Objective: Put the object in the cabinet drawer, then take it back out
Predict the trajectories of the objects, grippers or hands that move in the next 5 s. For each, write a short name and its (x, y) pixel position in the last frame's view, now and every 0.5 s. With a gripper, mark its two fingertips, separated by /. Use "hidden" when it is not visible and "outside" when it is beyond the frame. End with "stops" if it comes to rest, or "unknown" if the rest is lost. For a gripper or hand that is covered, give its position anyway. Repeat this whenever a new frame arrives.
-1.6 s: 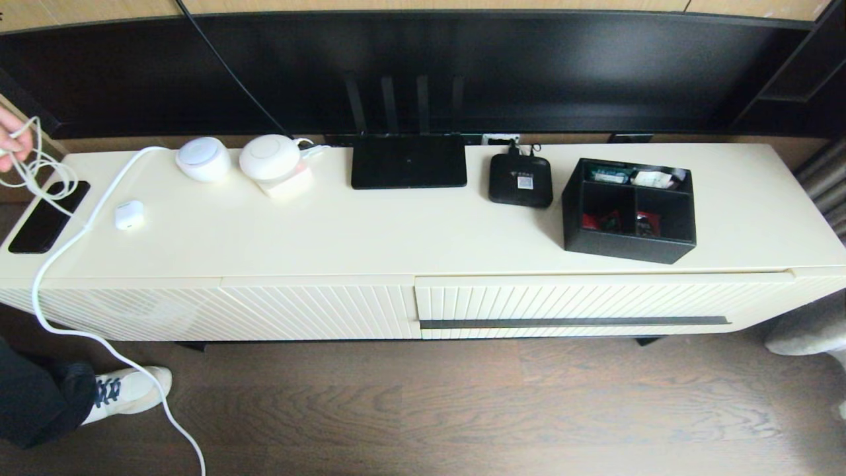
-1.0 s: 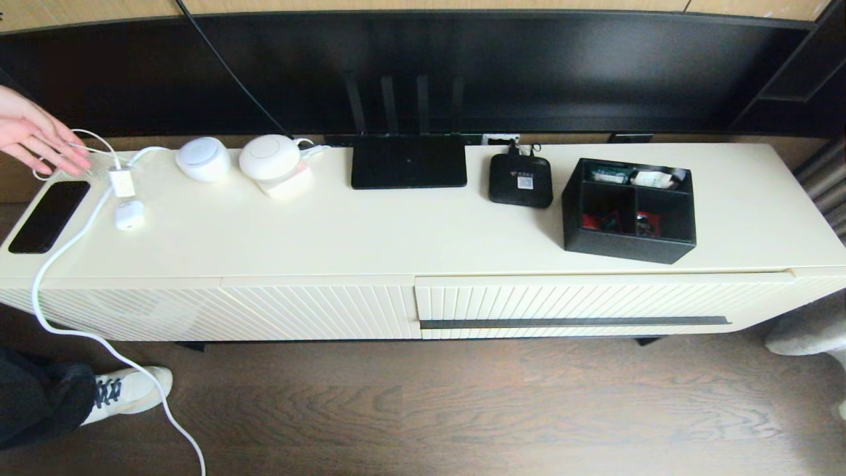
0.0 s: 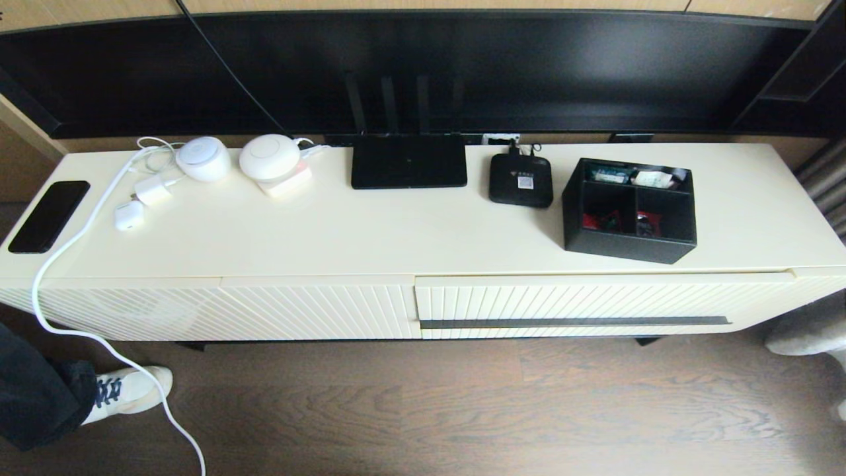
robot's right gripper: outside (731, 295)/(732, 294) (648, 354)/(648, 352) (621, 360)/(621, 358) (622, 399)/(618, 368) (608, 417)/(599, 362) (585, 396)/(582, 338) (576, 395)/(574, 337) (569, 386)/(569, 329) (561, 374)/(562, 319) (566, 384)/(566, 329)

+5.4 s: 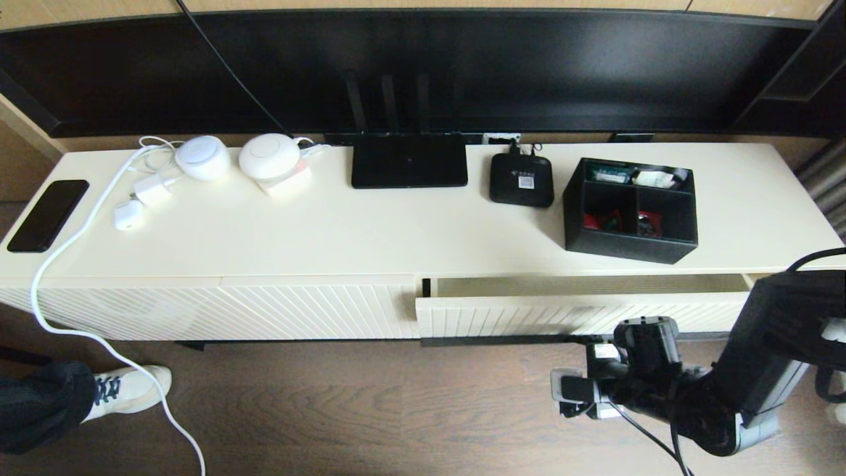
cream drawer with black handle: (595, 300) (599, 311) (599, 312) (599, 312) (599, 312) (599, 312) (599, 312) (599, 312) (599, 312) (599, 312) (602, 320)
robot's right gripper: (578, 410)/(574, 351) (592, 433)/(586, 370) (618, 444)/(608, 374) (681, 449)/(676, 422) (720, 403)/(719, 402) (705, 379)/(706, 378) (640, 326)/(642, 326) (613, 303)/(615, 303) (600, 288)/(602, 288) (597, 299)/(598, 299) (611, 341)/(612, 340)

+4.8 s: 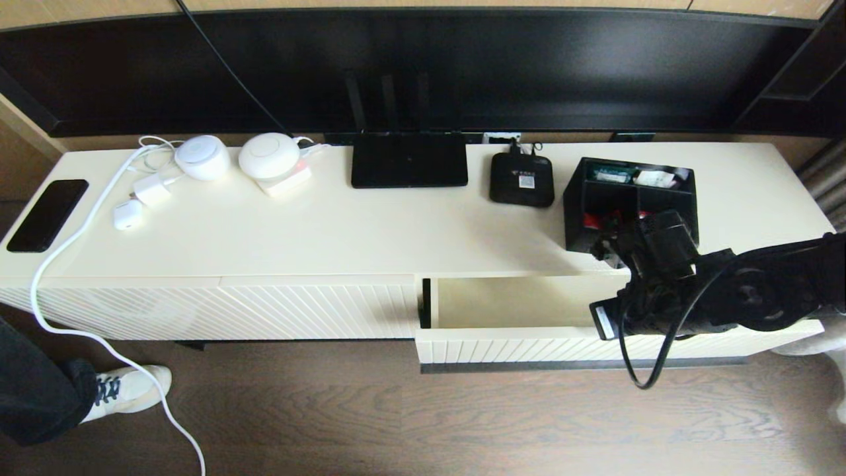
cream drawer with black handle: (600, 315) (605, 329) (609, 344) (612, 353) stops
robot's right gripper: (606, 324)/(608, 323) (616, 359)/(617, 358) (631, 396)/(632, 396) (647, 423)/(648, 422) (661, 362)/(663, 361) (718, 285)/(719, 285) (695, 236)/(699, 237) (636, 220)/(684, 239) (619, 216)/(681, 235) (605, 206)/(670, 224) (595, 215)/(660, 231)

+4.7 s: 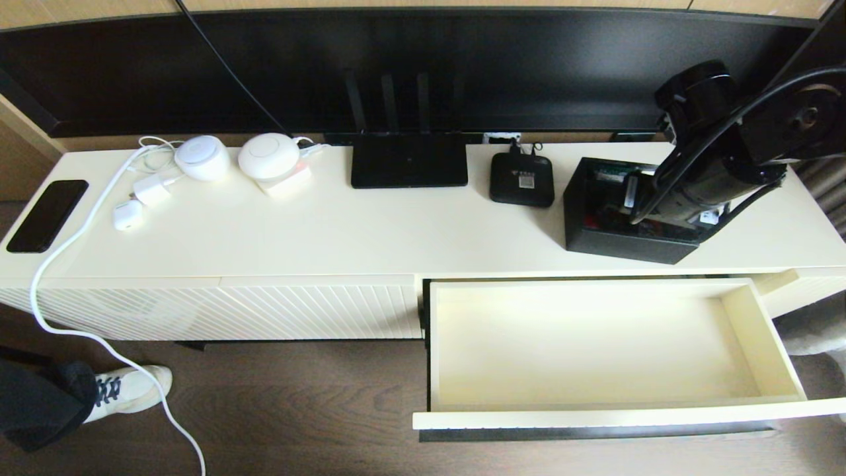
black compartment organizer box: (631, 210) (631, 210) (631, 210) (635, 211) (656, 212) (664, 281) (650, 333) (628, 340) (619, 343) (612, 349) (605, 353)
robot's right gripper: (601, 210)/(666, 227) (593, 217)/(657, 232) (604, 226)/(639, 234) (621, 230)/(625, 231) (640, 232)/(645, 233) (658, 304)/(664, 305) (646, 357)/(651, 358) (624, 357)/(628, 357) (617, 363)/(622, 363) (606, 368)/(610, 368) (600, 364)/(604, 364)

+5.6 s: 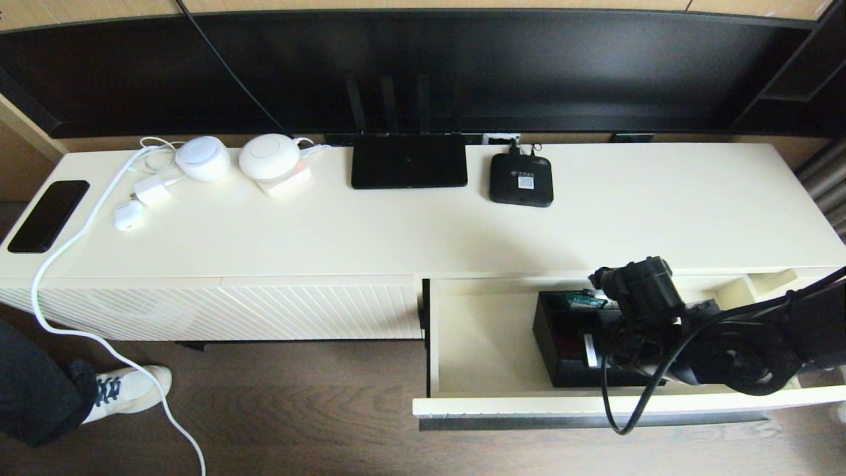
black compartment organizer box: (598, 338) (598, 342) (598, 346) (598, 350) (599, 353) (599, 353) (599, 353) (599, 353) (599, 353) (590, 323) (583, 292)
cream drawer with black handle: (609, 345) (609, 346) (610, 348) (610, 349) (611, 350) (611, 350) (611, 350) (611, 350) (611, 350) (605, 331) (599, 313)
robot's right gripper: (594, 345)/(598, 344) (593, 347)/(601, 346) (580, 349)/(622, 346) (611, 338)/(673, 325) (718, 407)/(736, 393) outside outside outside (637, 435)/(638, 433) (612, 389)/(613, 388) (594, 346)/(595, 345)

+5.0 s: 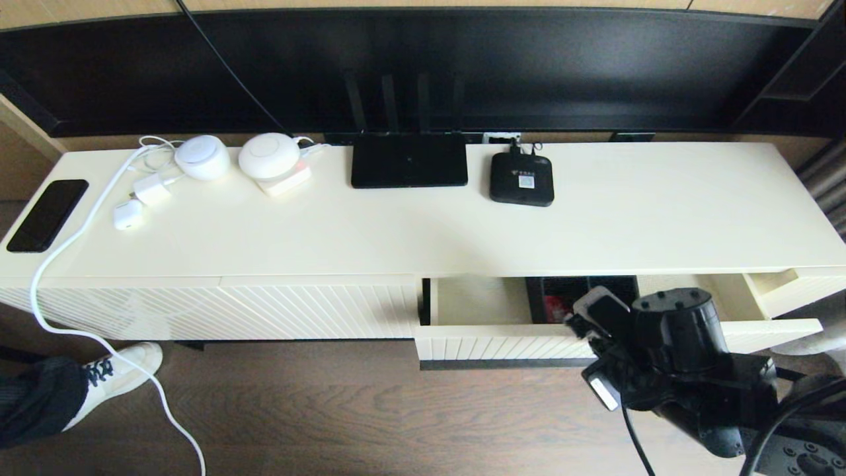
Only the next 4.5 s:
black compartment organizer box: (583, 292) (580, 281) (579, 271) (578, 268) (576, 259) hidden hidden hidden hidden hidden
cream drawer with black handle: (599, 313) (598, 306) (595, 300) (595, 299) (594, 294) stops
robot's right gripper: (594, 346)/(595, 345) (595, 328)/(596, 327) (592, 320)/(593, 319) (588, 317)/(589, 316) (582, 306)/(583, 306) (578, 302)/(579, 302) (591, 309)/(592, 308) (654, 331)/(655, 330) (736, 381)/(738, 380) (748, 457)/(748, 456)

